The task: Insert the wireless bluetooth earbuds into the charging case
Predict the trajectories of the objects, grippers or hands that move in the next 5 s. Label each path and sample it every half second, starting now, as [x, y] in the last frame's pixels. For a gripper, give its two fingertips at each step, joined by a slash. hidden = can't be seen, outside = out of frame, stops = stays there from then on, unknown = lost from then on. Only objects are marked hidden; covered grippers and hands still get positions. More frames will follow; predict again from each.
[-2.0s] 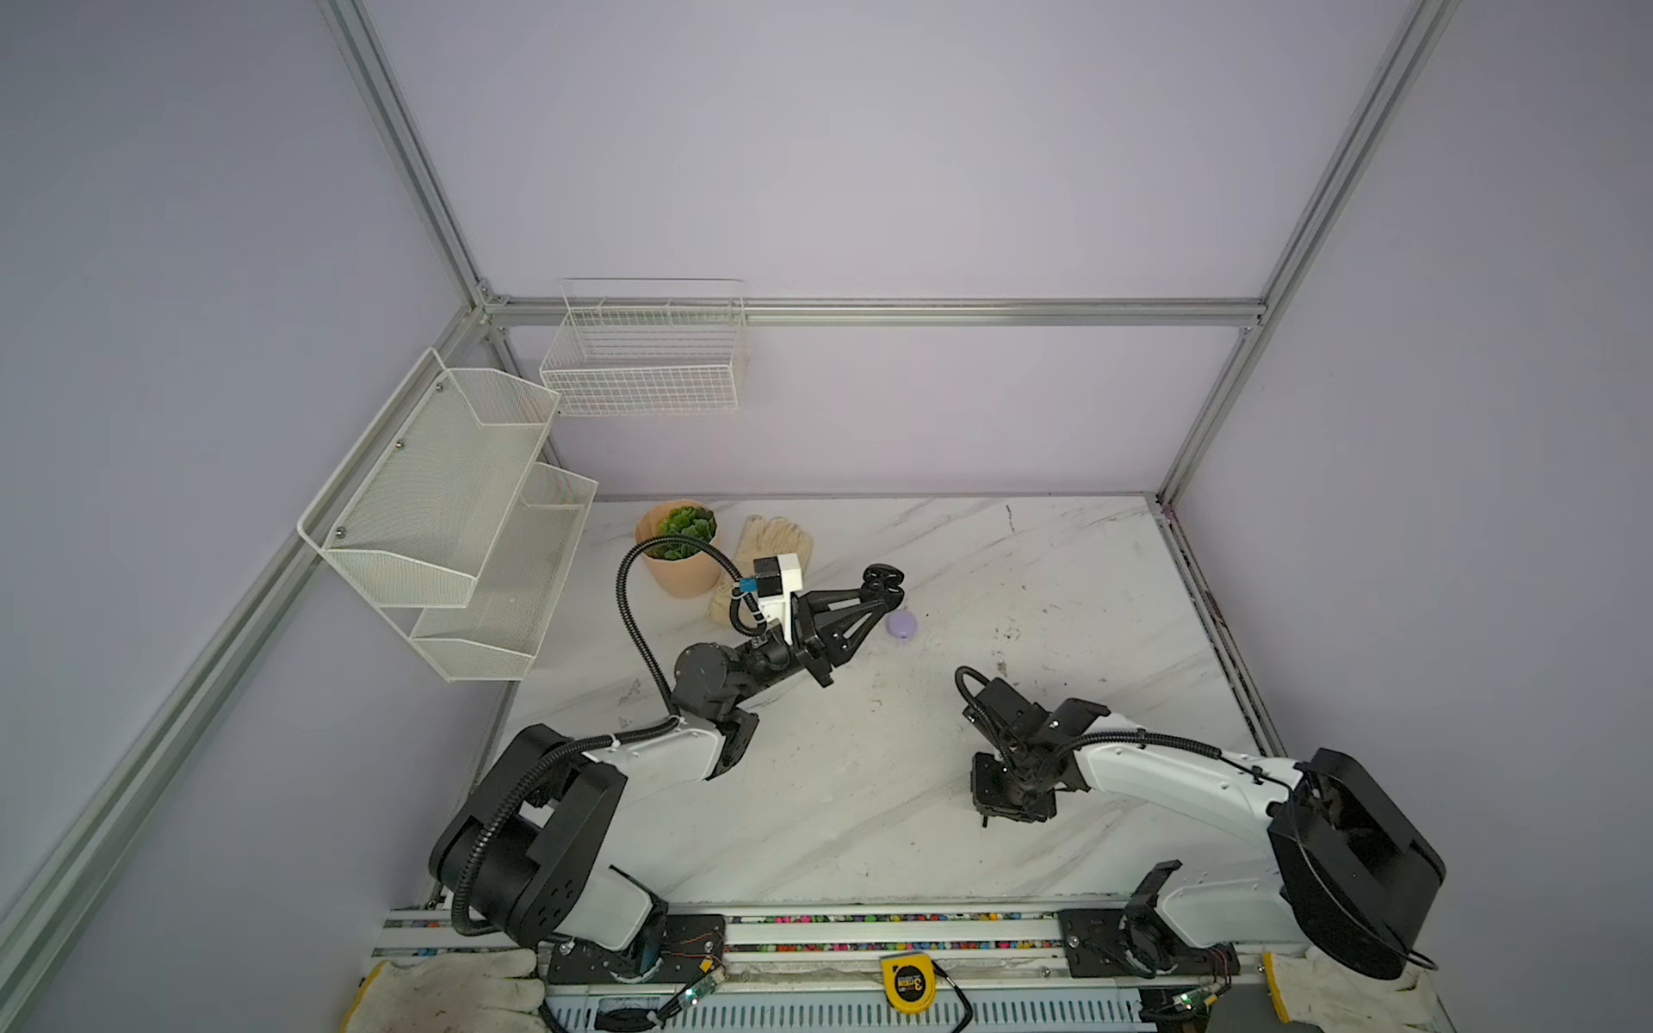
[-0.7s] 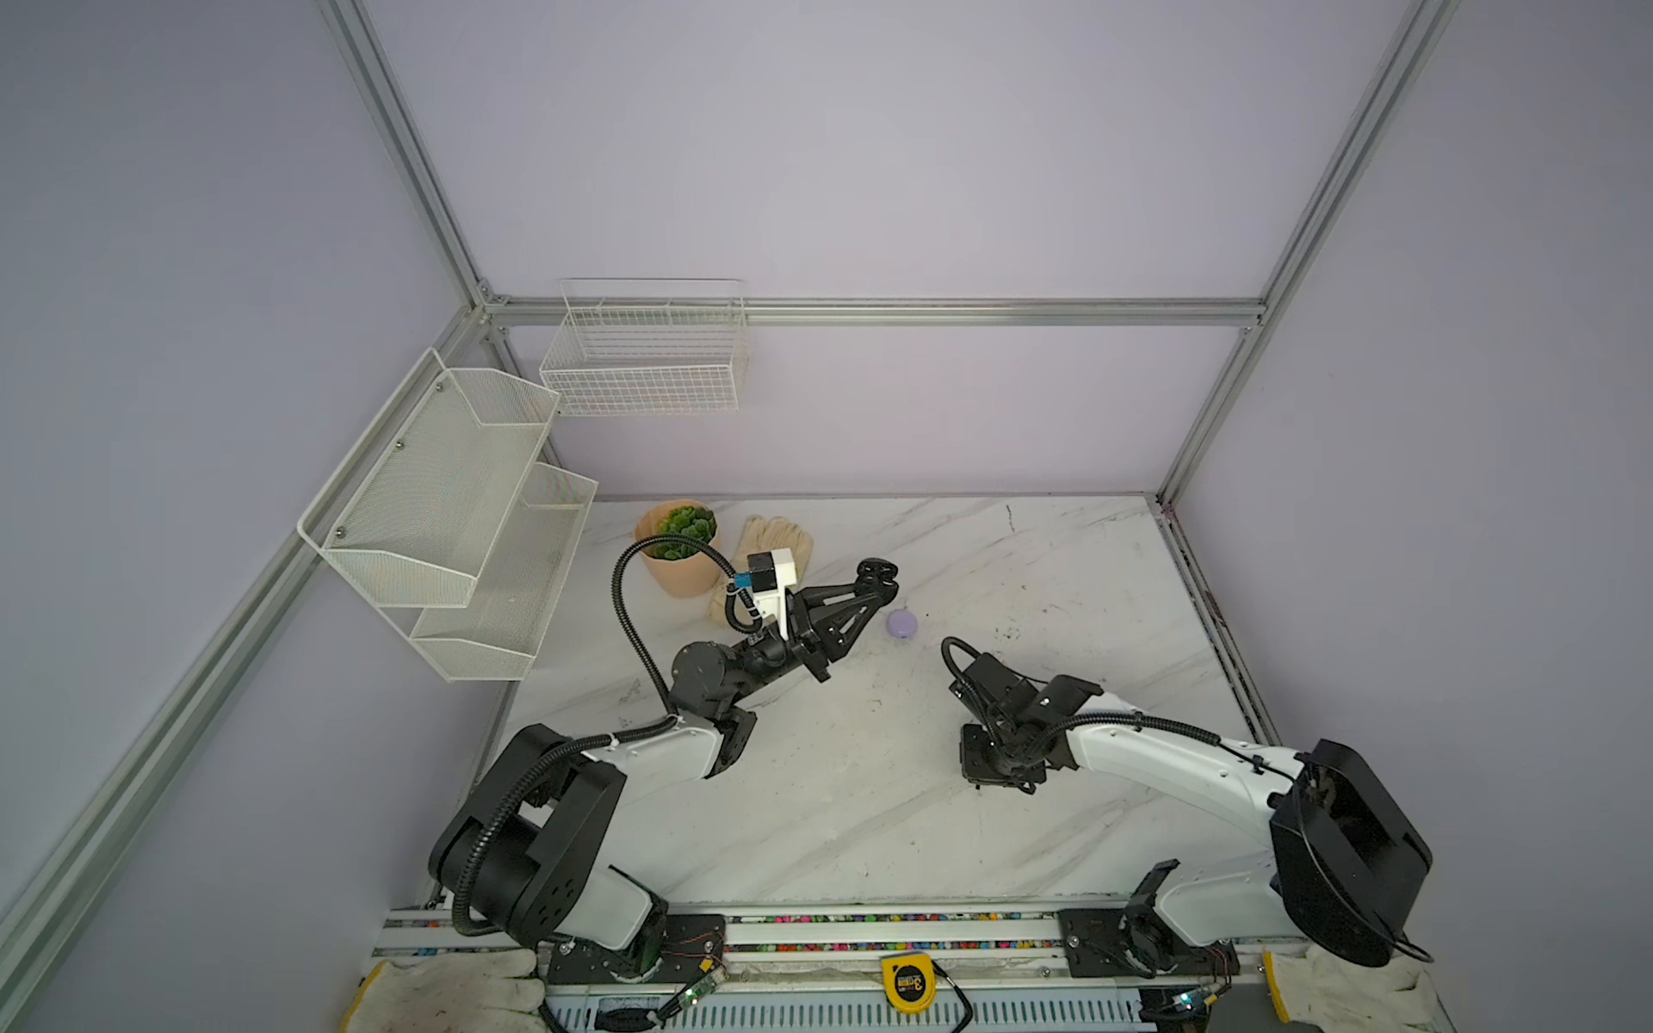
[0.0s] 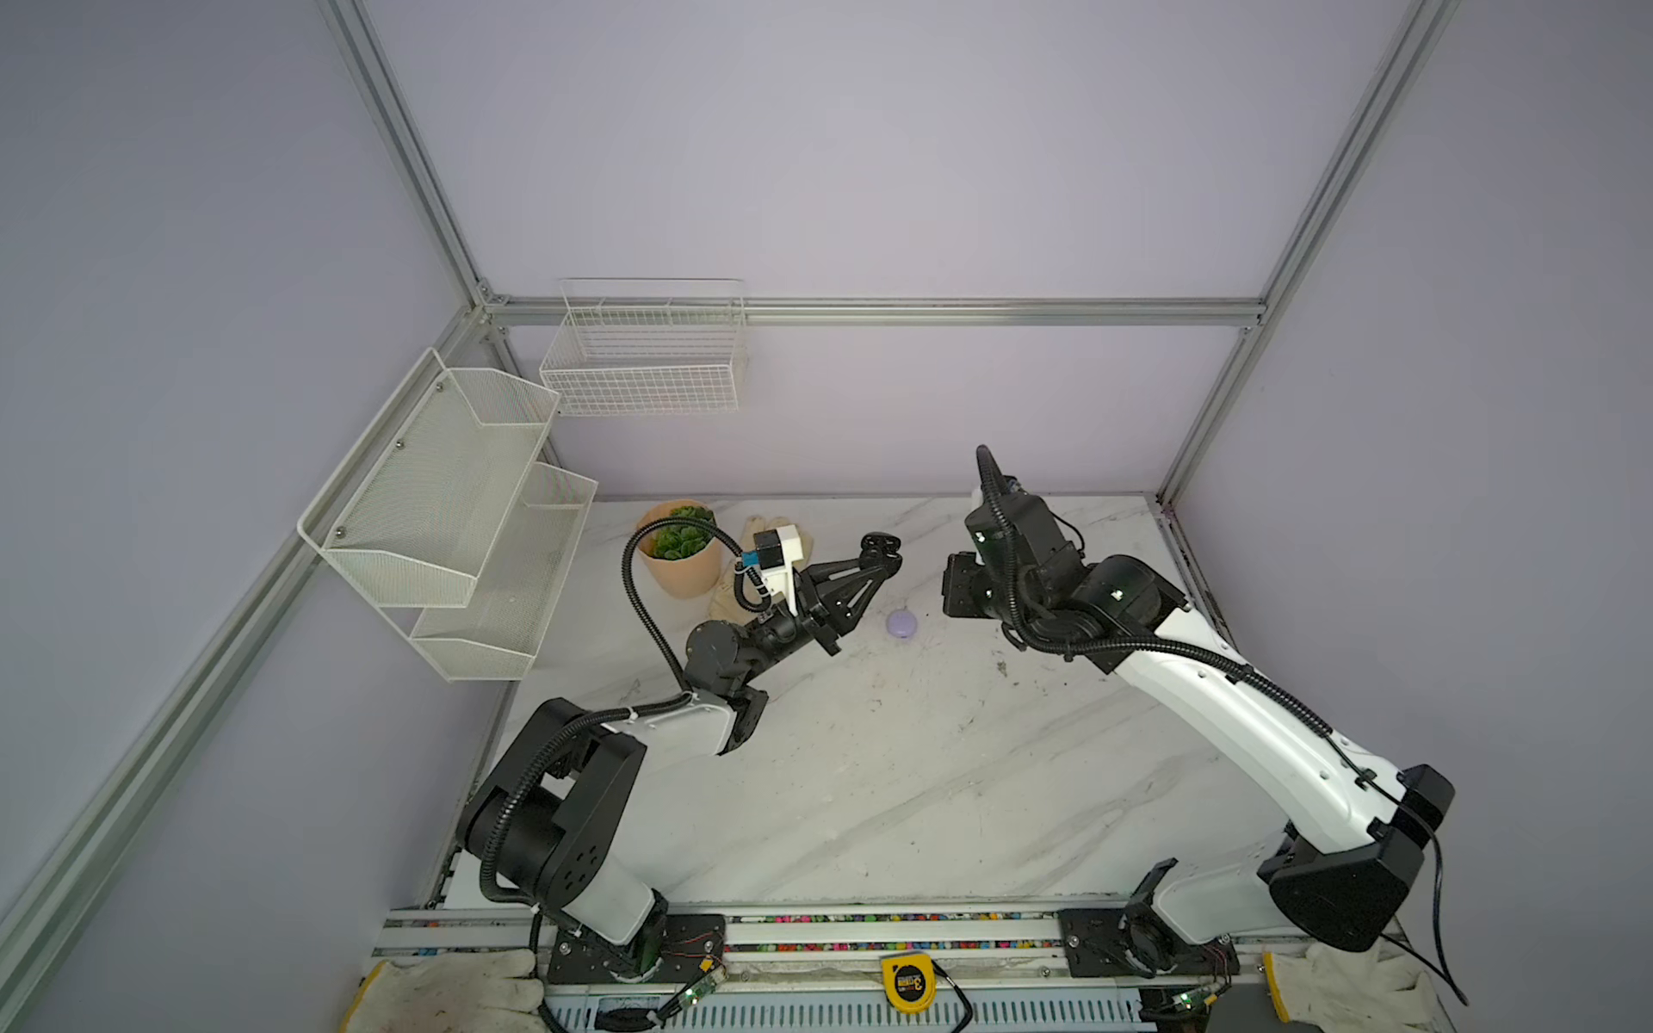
robot's right gripper: [950, 574]/[961, 575] [924, 511]/[936, 511] [895, 523]/[907, 523] [896, 529]/[907, 529] [896, 530]/[908, 530] [896, 525]/[908, 525] [893, 526]/[905, 526] [890, 519]/[902, 519] [889, 522]/[901, 522] [899, 493]/[911, 493] [916, 505]/[928, 506]

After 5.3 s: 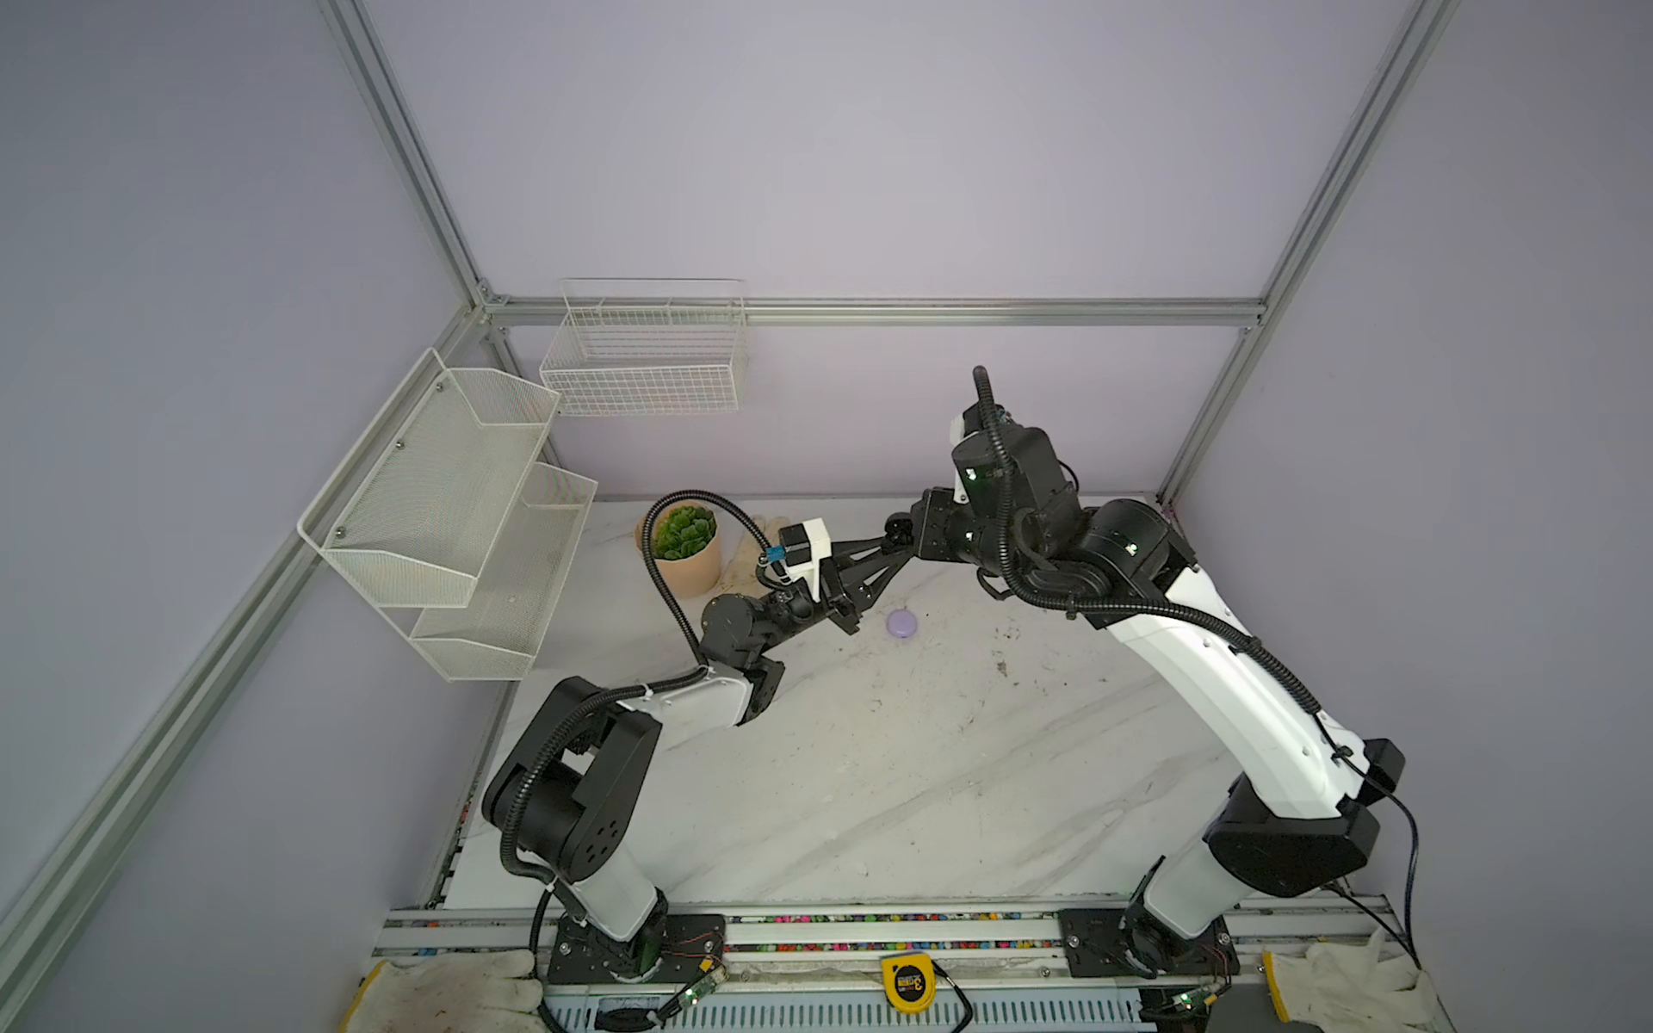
black charging case: [901, 529] [901, 529] [900, 529] [899, 529] [899, 528] [906, 535] [912, 552] [913, 566] [908, 567] [899, 573] [883, 588]
robot's left gripper: [900, 541]/[906, 554] [900, 541]/[906, 554] [899, 540]/[906, 553] [898, 538]/[905, 551] [898, 537]/[904, 550] [900, 541]/[906, 554] [912, 567]/[914, 579] [913, 572]/[914, 584] [909, 568]/[910, 580] [900, 570]/[902, 580] [882, 594]/[885, 599]
robot's right gripper: [913, 512]/[925, 514] [922, 519]/[933, 521] [913, 513]/[924, 516] [907, 522]/[917, 525] [904, 520]/[921, 523] [908, 488]/[944, 487] [911, 554]/[945, 537] [898, 563]/[918, 553] [904, 563]/[920, 553] [903, 568]/[917, 559] [925, 593]/[943, 578]

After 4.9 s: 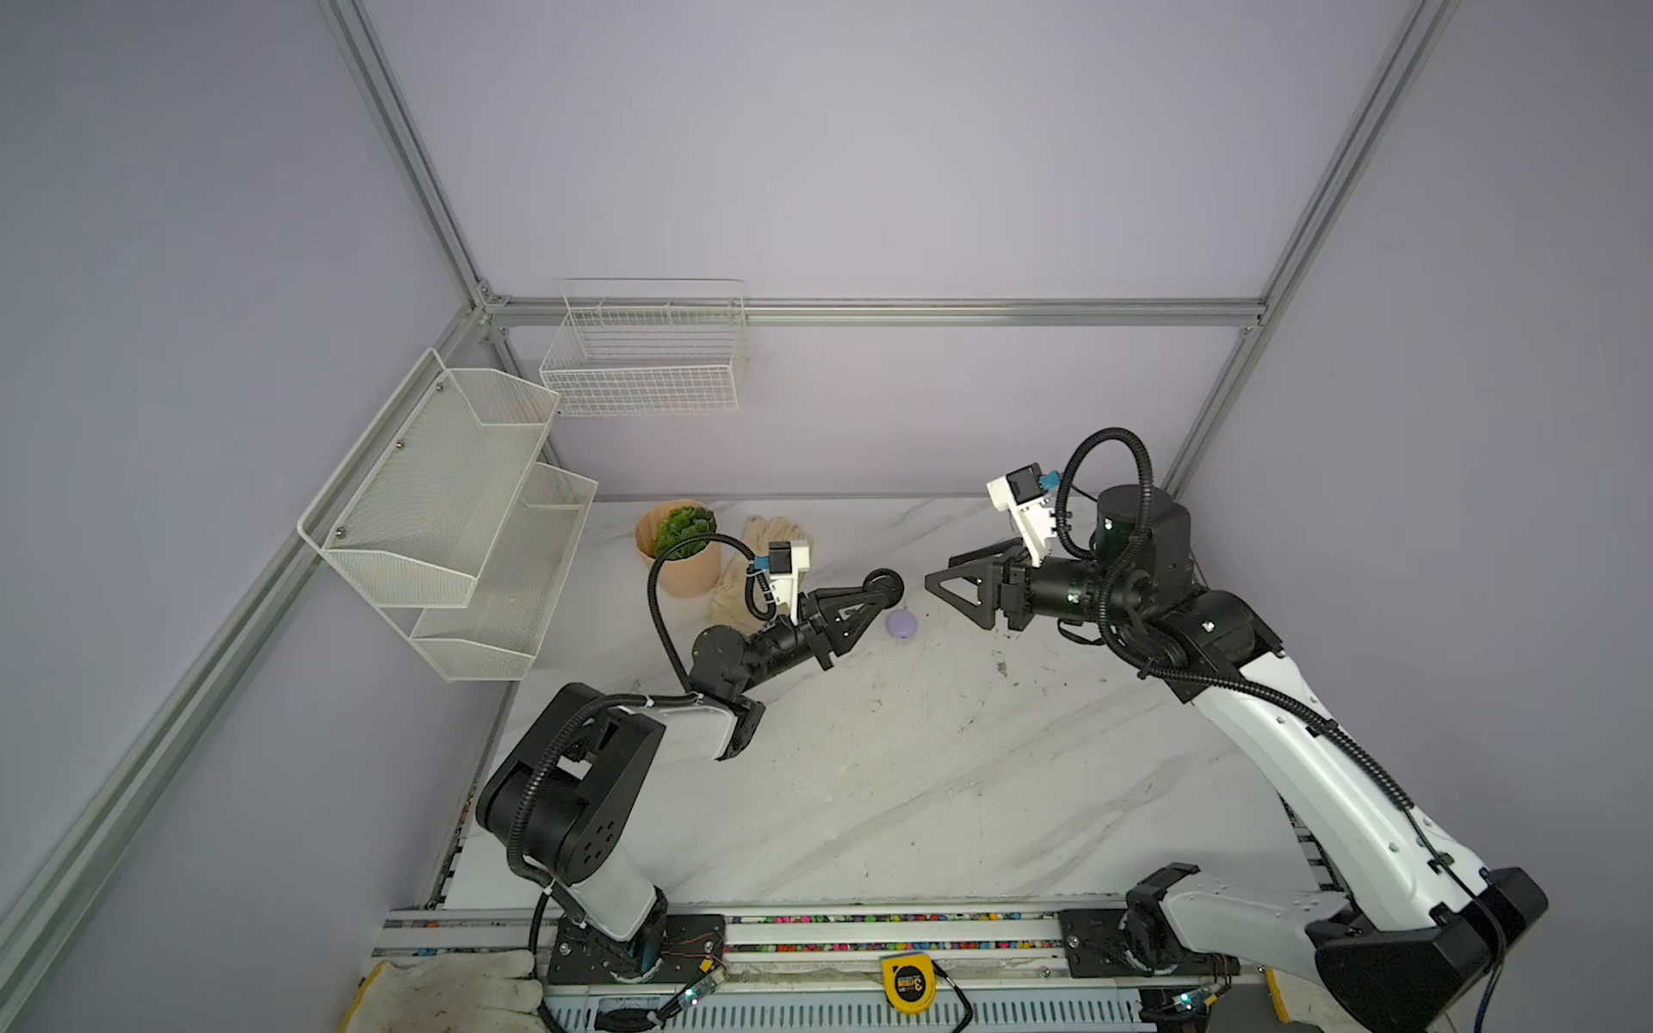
black charging case: [883, 586] [887, 593] [891, 599] [891, 602] [891, 602] [898, 613] [902, 633] [906, 654] [910, 669] stops
robot's left gripper: [882, 592]/[885, 597] [887, 600]/[889, 604] [890, 605]/[892, 610] [891, 606]/[892, 611] [891, 606]/[892, 611] [852, 622]/[865, 632] [819, 640]/[841, 640] [818, 646]/[841, 645] [818, 642]/[841, 643] [796, 645]/[827, 643] [662, 617]/[715, 617]
robot's right gripper: [927, 581]/[949, 566] [922, 605]/[928, 589] [904, 591]/[909, 577] [895, 596]/[896, 589] [890, 597]/[891, 592] [896, 603]/[898, 601] [901, 666]/[908, 668] [906, 663]/[914, 664] [903, 655]/[919, 658] [944, 618]/[976, 617] [1015, 618]/[1060, 613]

